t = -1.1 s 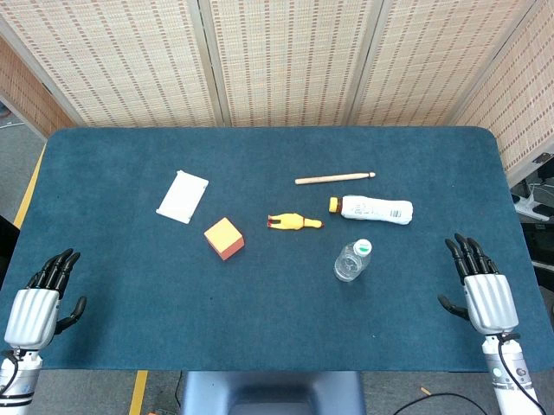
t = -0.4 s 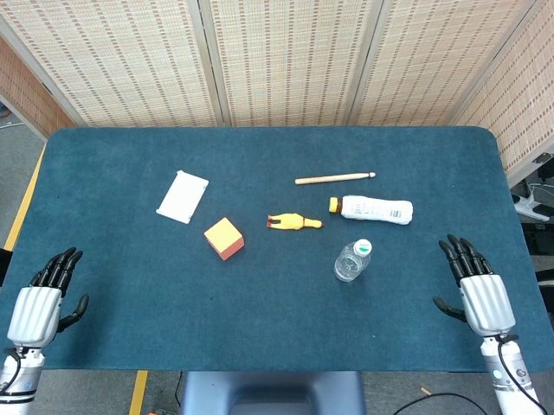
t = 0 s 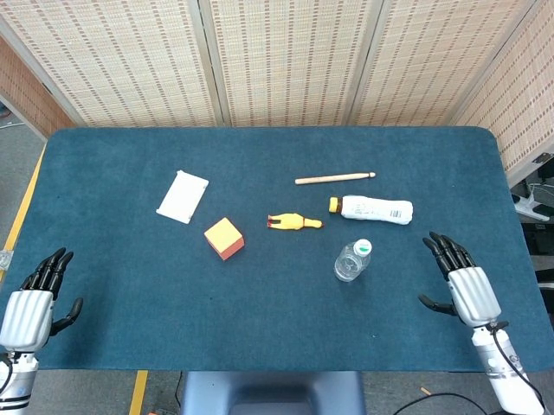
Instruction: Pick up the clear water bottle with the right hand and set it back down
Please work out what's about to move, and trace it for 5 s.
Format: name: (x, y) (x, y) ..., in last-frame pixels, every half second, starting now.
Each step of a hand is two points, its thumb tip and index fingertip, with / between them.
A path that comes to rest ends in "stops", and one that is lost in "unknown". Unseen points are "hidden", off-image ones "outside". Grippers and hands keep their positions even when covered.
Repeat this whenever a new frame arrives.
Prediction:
clear water bottle: (352, 261) (352, 261) (352, 261) (362, 259) (386, 232) (379, 240) (379, 240) (386, 233) (371, 244) (378, 239) (378, 241)
left robot hand: (80, 299)/(73, 252) (79, 299)/(70, 252) (79, 300)/(71, 253) (81, 301)/(74, 254) (81, 302)/(74, 255) (82, 301)/(76, 255) (85, 300)/(79, 255) (86, 301)/(81, 255) (86, 301)/(81, 255) (89, 302)/(85, 256) (90, 302)/(88, 257)
right robot hand: (420, 297)/(423, 239) (383, 290)/(386, 232) (355, 284)/(354, 226) (361, 267)/(359, 237) (386, 250)/(382, 215) (379, 256)/(374, 223) (382, 256)/(376, 222) (389, 257)/(381, 219) (371, 263)/(367, 227) (373, 253)/(374, 222) (373, 253)/(374, 223)

